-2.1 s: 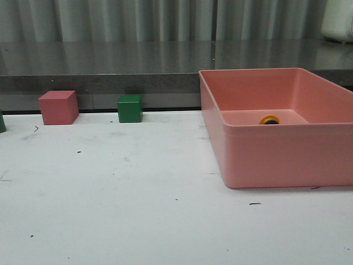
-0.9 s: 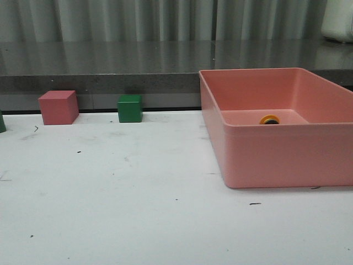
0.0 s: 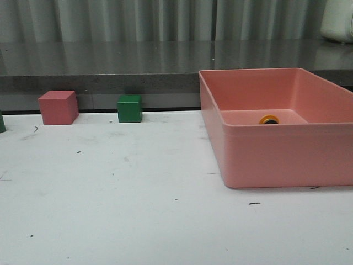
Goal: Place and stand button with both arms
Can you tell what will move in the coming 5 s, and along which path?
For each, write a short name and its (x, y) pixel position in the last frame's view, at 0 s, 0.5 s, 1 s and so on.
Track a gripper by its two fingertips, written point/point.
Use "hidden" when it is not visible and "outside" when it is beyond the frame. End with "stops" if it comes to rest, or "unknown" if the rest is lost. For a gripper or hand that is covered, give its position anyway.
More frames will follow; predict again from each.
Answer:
yellow-capped push button: (272, 133) (272, 133) (272, 133) (272, 133) (272, 133) (263, 110) (246, 70) (219, 51) (148, 113) (91, 164) (90, 166)
robot's right gripper: outside outside outside (277, 41)/(317, 48) (263, 105)/(297, 109) (262, 135)/(287, 137) (264, 98)/(285, 100) (189, 43)/(212, 47) (59, 119)/(89, 122) (77, 165)/(102, 169) (66, 141)/(102, 148)

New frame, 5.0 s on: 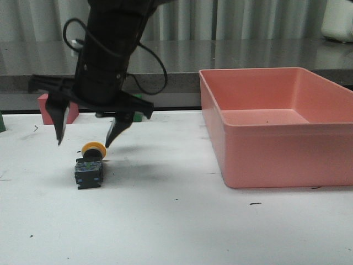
yellow-capped push button: (90, 166) (90, 166) (90, 166) (90, 166) (90, 166) (90, 166) (90, 166) (90, 166) (90, 166) (90, 166) (88, 142)
robot's left gripper: outside outside outside outside outside outside outside (71, 100)/(114, 91) (69, 152)/(110, 144) (76, 171)/(115, 165) (81, 176)/(104, 174)
robot's right gripper: (65, 140)/(102, 147) (113, 56)/(113, 56) outside outside outside stops

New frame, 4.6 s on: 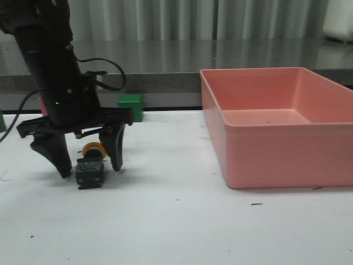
yellow-capped push button: (90, 166) (87, 136) (85, 106) (81, 95) (77, 112) (73, 130) (71, 138) (67, 145) (61, 149) stops
robot's left gripper: (76, 176)/(114, 170) (79, 177)/(102, 175) (78, 131)/(100, 129) (71, 68)/(92, 65) (58, 90)/(78, 89) (71, 129)/(89, 132) (69, 147)/(87, 150) (66, 151)/(85, 154) (54, 154)/(83, 159) (46, 98)/(77, 101) (10, 11)/(45, 7)

